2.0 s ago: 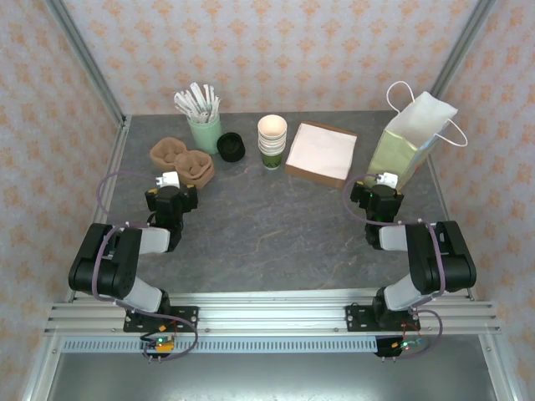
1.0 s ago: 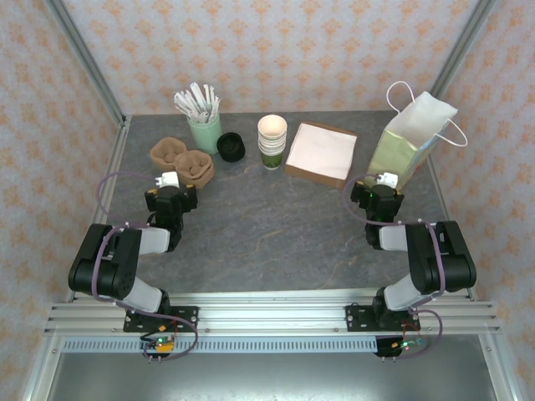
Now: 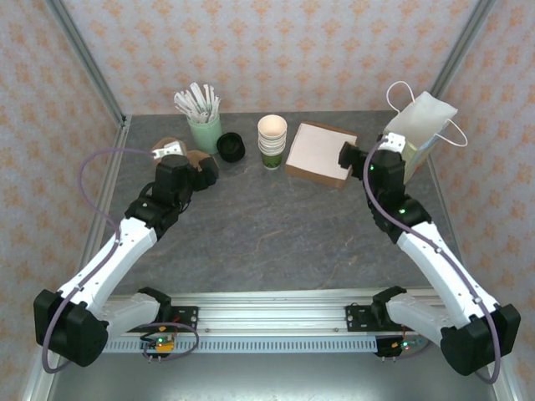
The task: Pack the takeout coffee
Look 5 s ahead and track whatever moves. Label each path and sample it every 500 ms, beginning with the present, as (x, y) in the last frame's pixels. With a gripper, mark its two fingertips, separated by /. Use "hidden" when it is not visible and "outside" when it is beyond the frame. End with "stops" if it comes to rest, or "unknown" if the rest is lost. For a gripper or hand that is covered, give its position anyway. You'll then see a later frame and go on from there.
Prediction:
green paper cup: (272, 134) (272, 134) (272, 134) (272, 134) (272, 135) (272, 134) (272, 124) (276, 116) (274, 180) (269, 202) (268, 205)
robot's left gripper: (181, 171)/(208, 162) (212, 159)/(236, 157) (221, 158)/(244, 157) (221, 158)/(244, 157) (221, 158)/(244, 157) (221, 159)/(243, 158) (221, 159)/(243, 159) (214, 157)/(238, 156) (202, 159)/(226, 158) (202, 160)/(226, 158) (209, 160)/(232, 159)
robot's right gripper: (352, 145)/(385, 155) (320, 135)/(349, 137) (286, 120)/(300, 123) (283, 118)/(289, 119) (281, 123)/(287, 125) (283, 125)/(286, 126) (284, 117)/(285, 117) (290, 106)/(292, 106) (288, 169)/(290, 169) (279, 192)/(281, 192) (276, 192)/(290, 190)

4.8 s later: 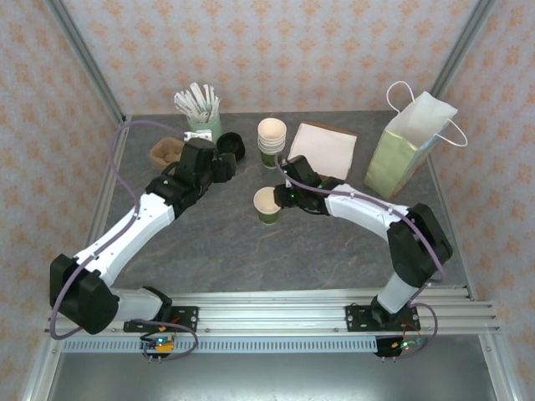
black cup lid: (231, 145) (231, 145) (231, 145) (231, 145) (231, 145) (231, 145) (231, 145) (231, 144) (232, 138) (232, 129) (245, 129)
robot's left gripper: (204, 160)/(228, 159) (220, 150)/(239, 151) (229, 145)/(244, 148) (234, 147)/(244, 149) (235, 143)/(244, 145) (236, 146)/(243, 148) (238, 145)/(242, 146) (239, 146)/(242, 147) (238, 137)/(240, 137) (239, 130)/(240, 130) (264, 134)/(264, 134)
robot's right gripper: (278, 196)/(285, 195) (278, 172)/(296, 169) (290, 169)/(309, 168) (291, 170)/(310, 169) (291, 171)/(310, 170) (291, 171)/(310, 170) (291, 171)/(310, 170) (292, 173)/(311, 172) (292, 174)/(311, 173) (292, 154)/(310, 158) (277, 128)/(283, 148)

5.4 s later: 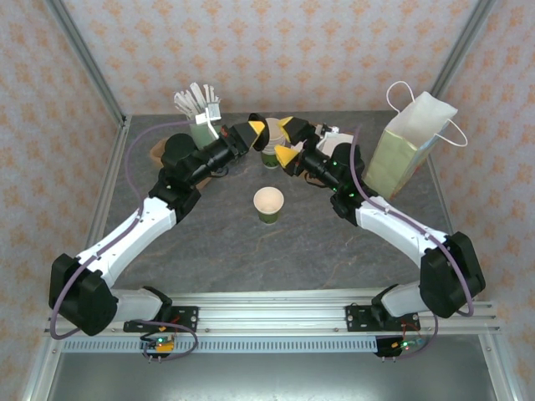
black cup lid: (259, 132) (262, 132) (262, 132) (262, 132) (263, 132) (266, 139) (274, 189) (272, 201) stops
robot's left gripper: (262, 125)/(262, 125) (265, 125)/(265, 125) (265, 125)/(265, 124) (265, 124)/(265, 124) (265, 123)/(265, 123) (261, 136)/(265, 130) (215, 153)/(229, 145) (211, 158)/(226, 151) stops
robot's right gripper: (279, 124)/(276, 146) (272, 121)/(269, 142) (270, 121)/(266, 140) (269, 121)/(265, 140) (268, 122)/(263, 138) (271, 131)/(271, 144) (273, 188)/(289, 186) (268, 200)/(283, 193) (263, 196)/(278, 189) (264, 201)/(279, 192) (264, 201)/(279, 193)

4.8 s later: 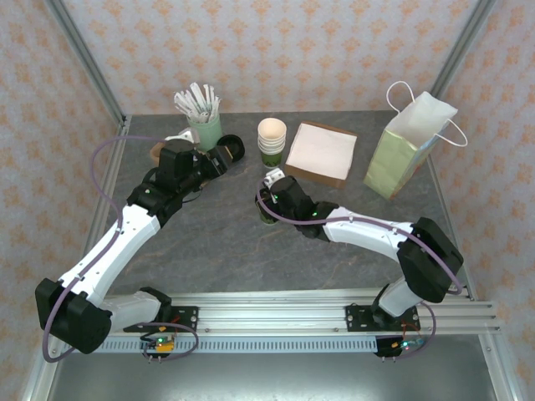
green paper cup: (268, 206) (269, 206) (271, 206) hidden hidden hidden hidden (280, 210) (280, 210) (278, 211) (267, 214)
robot's left gripper: (211, 160)/(226, 153) (211, 162)/(226, 154) (212, 163)/(227, 155) (214, 165)/(229, 157) (212, 164)/(227, 157) (210, 164)/(226, 157) (210, 164)/(226, 157) (218, 168)/(234, 163) (221, 173)/(237, 169) (217, 173)/(234, 169) (215, 171)/(232, 167)
robot's right gripper: (264, 200)/(279, 192) (265, 201)/(280, 194) (266, 203)/(281, 196) (264, 201)/(280, 195) (266, 202)/(283, 195) (267, 204)/(288, 196) (271, 203)/(294, 195) (279, 190)/(305, 186) (286, 193)/(304, 202) (278, 200)/(292, 208) (269, 203)/(285, 211)

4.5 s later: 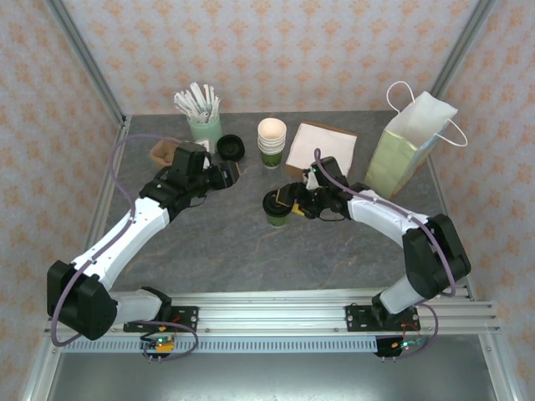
green paper cup: (278, 211) (267, 214) (257, 218) (247, 222) (241, 224) stops
black cup lid: (278, 204) (267, 208) (256, 212) (246, 216) (241, 218) stops
robot's left gripper: (217, 173)/(234, 169) (215, 171)/(232, 167) (215, 171)/(232, 167) (205, 169)/(223, 164) (197, 166)/(215, 161) (164, 168)/(179, 160) (165, 158)/(178, 152) (171, 177)/(183, 170) (177, 177)/(188, 169) (180, 172)/(189, 166) (183, 171)/(189, 166)
robot's right gripper: (278, 200)/(292, 208) (269, 203)/(285, 211) (266, 198)/(281, 205) (247, 211)/(261, 216) (247, 204)/(267, 208) (270, 180)/(293, 180) (267, 180)/(290, 178) (266, 182)/(288, 180) stops

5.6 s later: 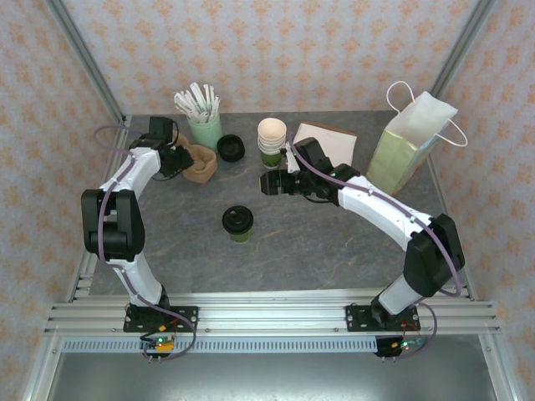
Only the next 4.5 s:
brown pulp cup carrier: (186, 154) (186, 153) (183, 151) (180, 149) (185, 146) (230, 145) (273, 159) (296, 190) (301, 215) (300, 226)
robot's left gripper: (182, 168)/(188, 164) (183, 167)/(187, 164) (179, 162)/(181, 161) (173, 155)/(173, 155) (175, 158)/(175, 158) (227, 161)/(227, 161) (265, 169)/(265, 169) (286, 202)/(286, 202) (291, 217)/(291, 217) (289, 227)/(291, 226)
robot's right gripper: (264, 185)/(286, 183) (264, 185)/(285, 183) (263, 187)/(284, 185) (263, 187)/(284, 185) (265, 184)/(286, 182) (268, 170)/(287, 170) (301, 161)/(323, 163) (318, 164)/(341, 167) (322, 176)/(345, 179) (321, 177)/(345, 180)

